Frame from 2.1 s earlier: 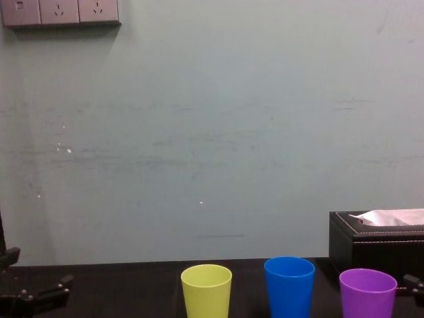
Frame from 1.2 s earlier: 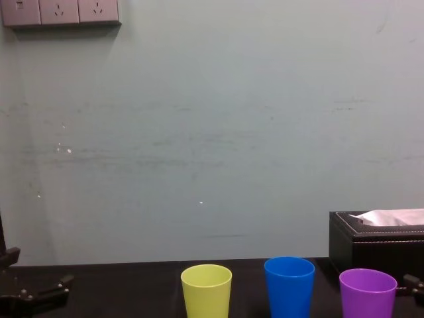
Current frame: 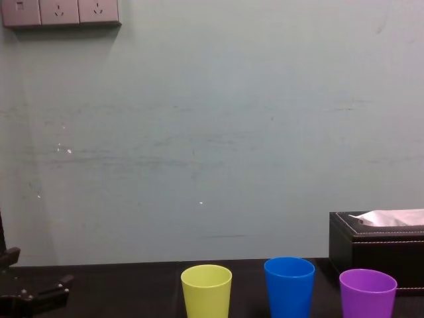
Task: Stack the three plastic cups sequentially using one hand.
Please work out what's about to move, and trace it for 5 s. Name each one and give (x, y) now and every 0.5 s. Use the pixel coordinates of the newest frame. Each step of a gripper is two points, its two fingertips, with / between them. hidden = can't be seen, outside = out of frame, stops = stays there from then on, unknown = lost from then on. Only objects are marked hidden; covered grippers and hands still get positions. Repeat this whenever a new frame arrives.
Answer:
purple plastic cup: (367, 302) (367, 302) (367, 302) (367, 302) (367, 302) (367, 302) (366, 302) (364, 293) (345, 254) (276, 227) (222, 215)
right gripper: outside (416, 317)/(408, 307) (386, 317)/(388, 301) (345, 317)/(361, 293) (341, 317)/(359, 293) (337, 317)/(355, 295) (341, 317)/(354, 301) (341, 308)/(353, 292) (322, 265)/(335, 251) (252, 237)/(268, 225) (198, 224)/(215, 212)

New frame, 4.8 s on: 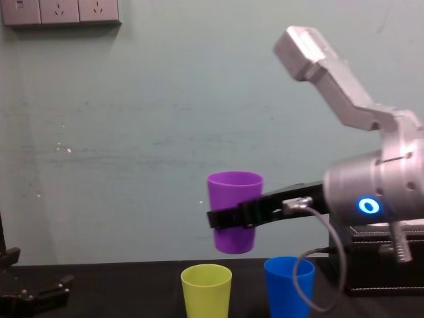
purple plastic cup: (235, 211) (208, 221) (203, 232) (203, 242) (204, 248) (206, 275) (207, 292) stops
right gripper: (210, 220)/(227, 209) (185, 230)/(202, 218) (180, 241)/(197, 229) (180, 251)/(197, 238) (182, 257)/(199, 244) (178, 259)/(204, 244) (176, 260)/(207, 243) (188, 249)/(222, 234) (215, 221)/(264, 205) (262, 265)/(312, 244) (279, 301)/(330, 277)

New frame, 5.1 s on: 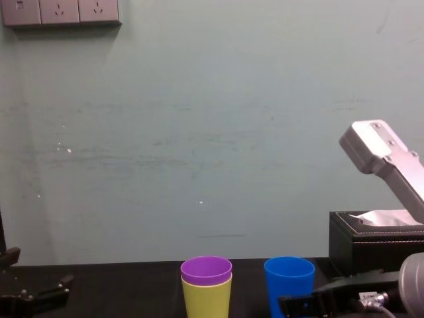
blue plastic cup: (290, 292) (290, 292) (290, 292) (290, 292) (290, 292) (290, 292) (290, 291) (291, 291) (293, 290) (292, 284) (285, 251)
right gripper: (281, 307)/(332, 283) (274, 313)/(321, 288) (270, 313)/(316, 288) (266, 313)/(310, 288) (264, 312)/(307, 287) (260, 308)/(300, 283) (260, 307)/(297, 282) (264, 306)/(293, 285) (268, 305)/(289, 288) (268, 298)/(289, 282) (261, 262)/(281, 248)

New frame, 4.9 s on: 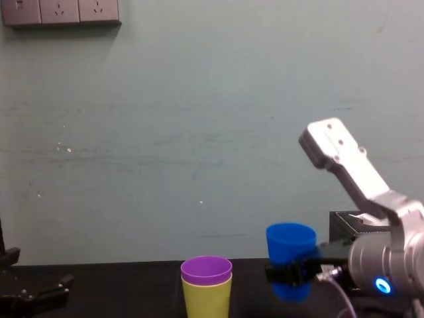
blue plastic cup: (291, 261) (262, 211) (231, 204) (218, 223) (212, 232) (211, 237) (208, 235) (206, 230) (204, 236) (205, 260) (206, 284)
right gripper: (267, 273)/(288, 258) (235, 221)/(256, 208) (204, 215)/(225, 202) (191, 234)/(212, 221) (184, 243)/(206, 229) (184, 248)/(205, 234) (182, 245)/(203, 231) (180, 239)/(201, 226) (177, 239)/(203, 224) (175, 245)/(211, 227) (173, 252)/(219, 230)

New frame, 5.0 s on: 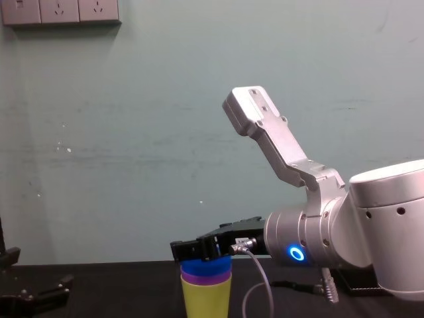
right gripper: (173, 252)/(219, 230) (178, 236)/(228, 216) (202, 230)/(254, 212) (252, 238)/(308, 221) (293, 248)/(352, 231) (298, 259)/(356, 243) (298, 258)/(356, 241) (302, 255)/(359, 239) (306, 253)/(362, 238) (309, 263)/(364, 245) (311, 276)/(366, 255)

